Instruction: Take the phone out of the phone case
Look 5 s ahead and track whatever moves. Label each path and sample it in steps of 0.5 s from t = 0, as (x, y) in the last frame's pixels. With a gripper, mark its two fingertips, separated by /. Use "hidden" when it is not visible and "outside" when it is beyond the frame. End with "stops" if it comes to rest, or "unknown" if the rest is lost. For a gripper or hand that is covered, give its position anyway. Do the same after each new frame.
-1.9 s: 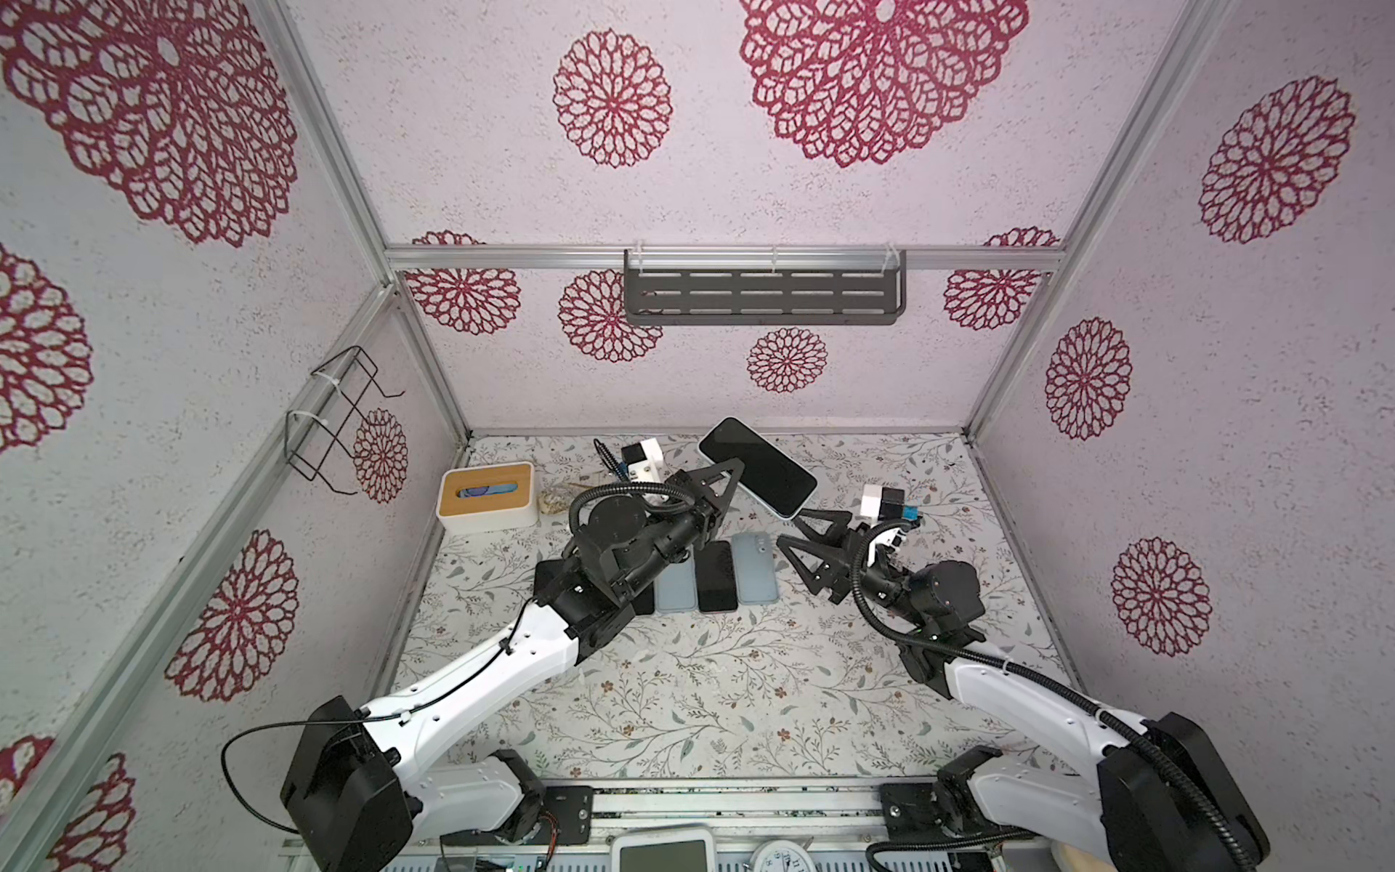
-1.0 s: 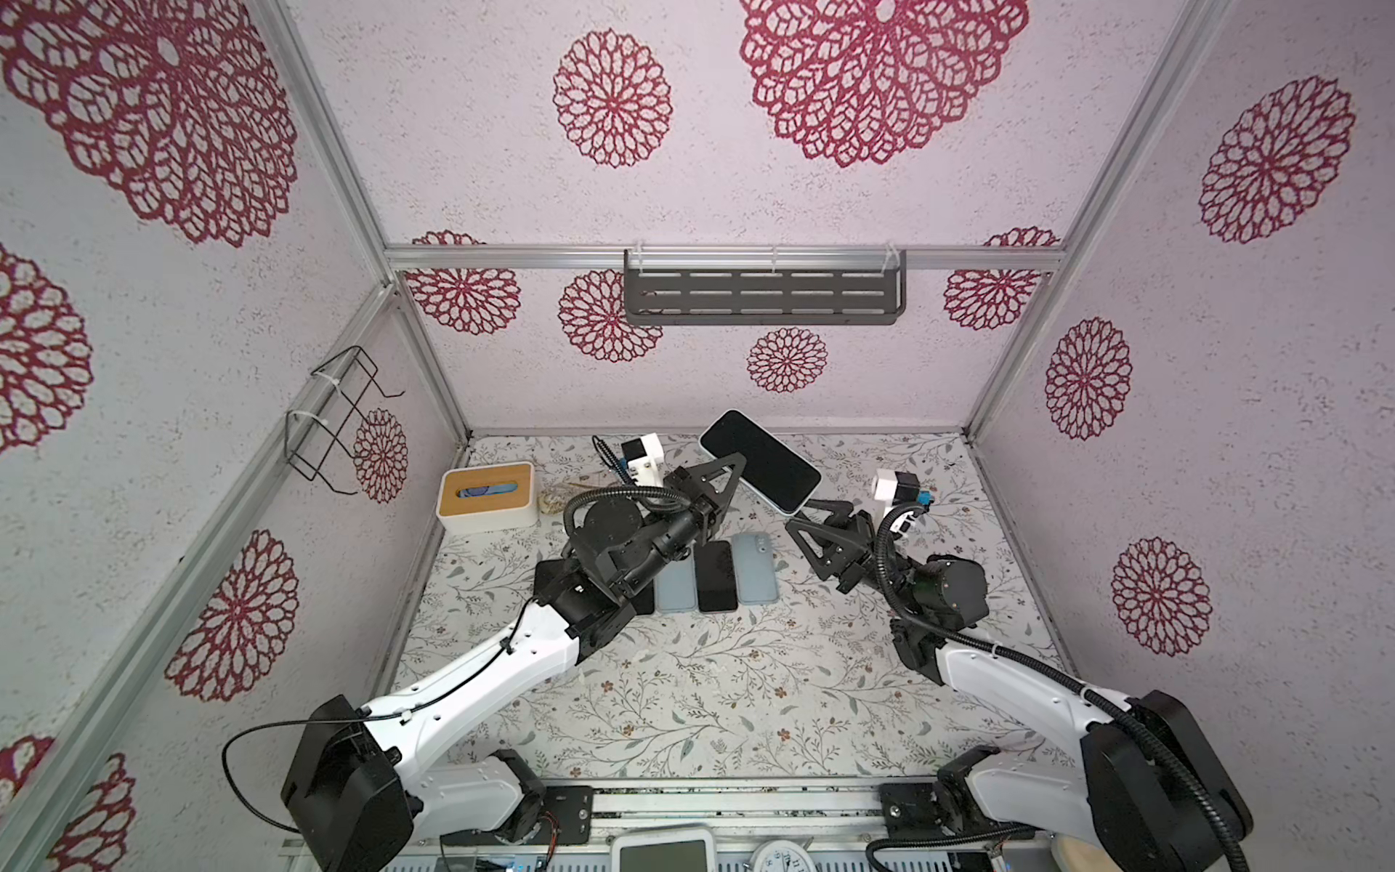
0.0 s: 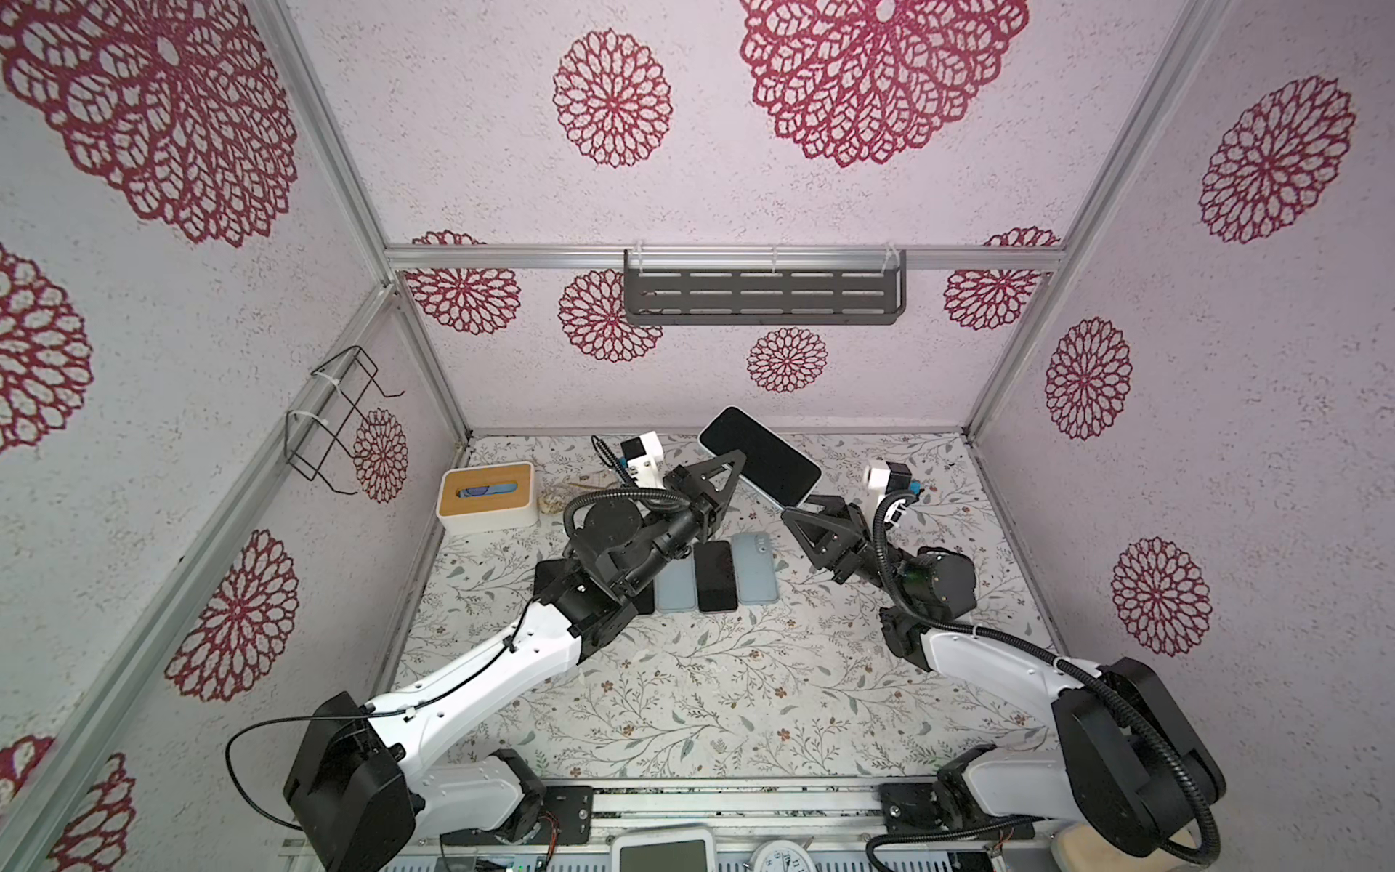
black smartphone: (758, 458) (757, 456) (761, 454) (732, 469) (699, 487) (704, 493) (710, 499) (722, 501) (751, 494) (761, 477) (765, 469)
light blue phone case: (758, 458) (757, 456) (761, 456) (732, 470) (699, 487) (704, 493) (710, 499) (722, 501) (751, 494) (761, 477) (765, 469)
robot's left gripper: (743, 460)/(743, 456) (741, 460)/(741, 457) (746, 458)/(746, 454) (738, 443)/(738, 439) (683, 488)/(685, 489) (691, 505)/(694, 507) (694, 495)/(696, 497) (708, 476)/(709, 476) (757, 462)/(758, 460) (734, 441)/(735, 438) (745, 443)/(746, 441)
robot's right gripper: (785, 512)/(783, 497) (782, 508)/(781, 503) (779, 513)/(781, 508) (794, 522)/(808, 502) (761, 543)/(764, 513) (728, 583)/(723, 554) (723, 573)/(721, 564) (727, 568)/(726, 563) (748, 536)/(748, 534) (765, 586)/(764, 551) (749, 553)/(751, 530)

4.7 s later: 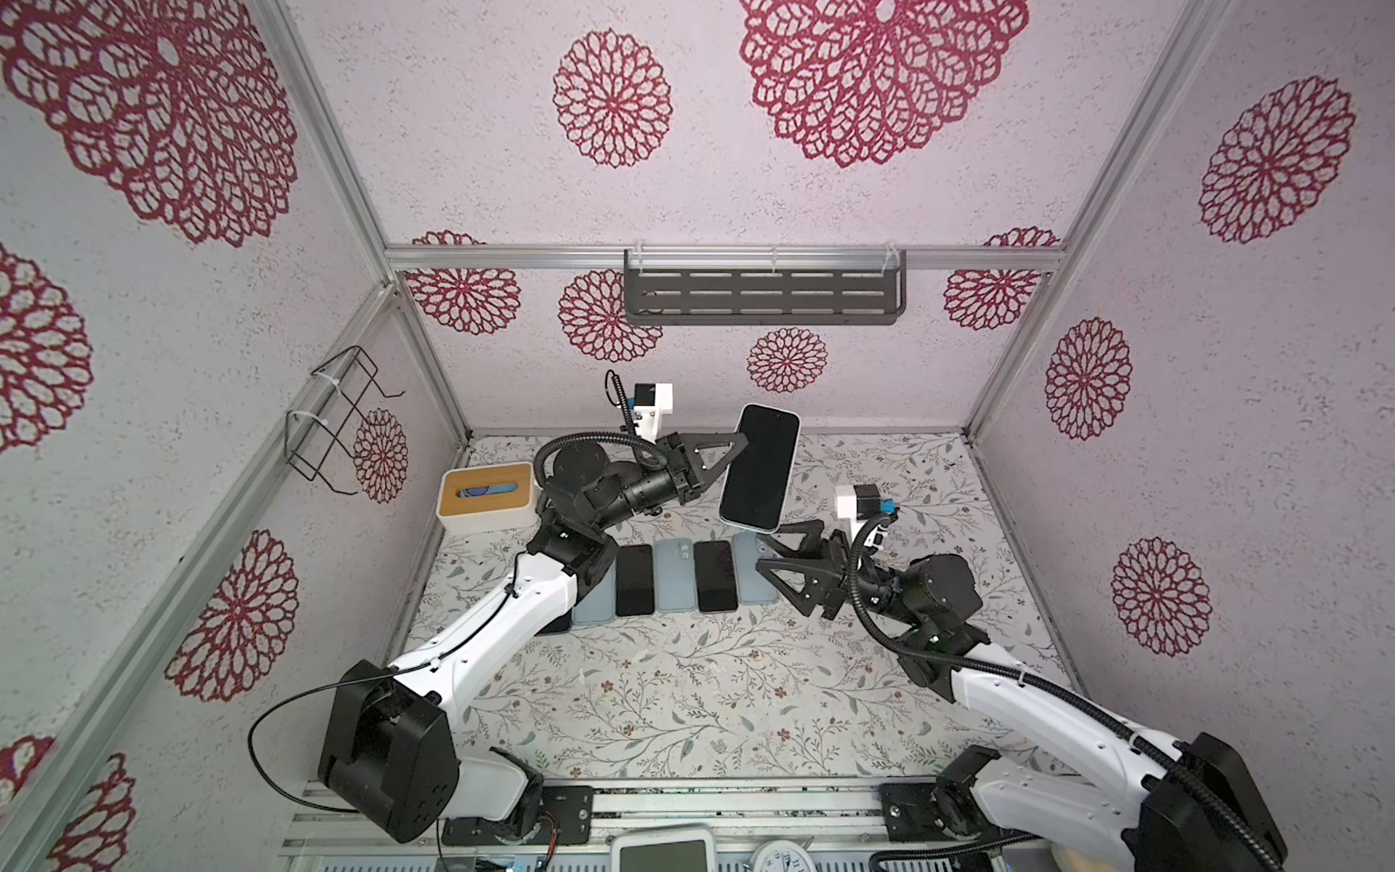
black smartphone: (761, 467) (767, 471) (767, 460) (774, 473) (796, 517) (820, 552) (825, 567) (826, 577) (834, 575) (831, 569) (802, 560)
light blue phone case: (761, 467) (767, 471) (767, 460) (774, 473) (796, 519) (820, 556) (826, 569) (829, 579) (841, 575) (846, 571) hidden
robot's left gripper: (742, 441)/(743, 438) (751, 445)/(751, 443) (750, 439)/(751, 437) (757, 449)/(758, 447) (773, 498)/(784, 483) (768, 511)/(794, 492) (800, 545)/(834, 572) (805, 575)/(830, 607) (822, 584)/(830, 595) (804, 562)/(808, 566) (800, 559)/(802, 563)
robot's right gripper: (758, 564)/(758, 533) (756, 542)/(757, 521) (767, 530)/(765, 512) (776, 513)/(774, 507) (798, 543)/(798, 543) (825, 579)/(827, 580) (828, 590)/(829, 591) (825, 591)/(827, 592) (824, 595)/(826, 596) (838, 605)/(839, 607) (865, 590)/(867, 592)

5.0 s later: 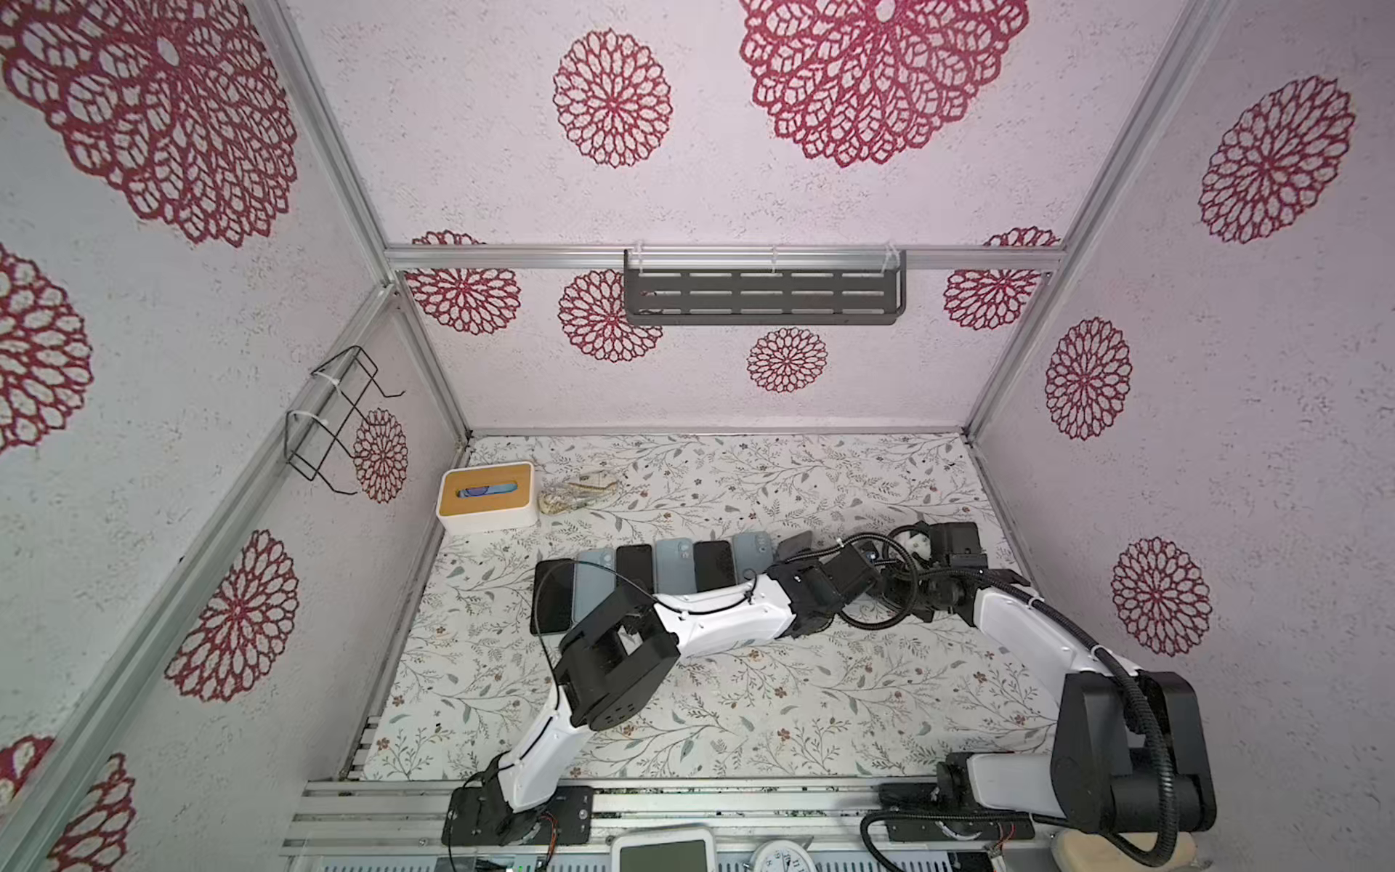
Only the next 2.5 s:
robot's left gripper: (800, 561)/(803, 565) (814, 556)/(816, 560) (810, 560)/(825, 584) (735, 513)/(787, 541) (578, 521)/(640, 519) (460, 588)/(516, 567)
robot's right gripper: (866, 589)/(868, 591) (864, 595)/(866, 597) (866, 591)/(868, 592) (847, 571)/(851, 573) (865, 548)/(914, 556) (897, 592)/(953, 600)

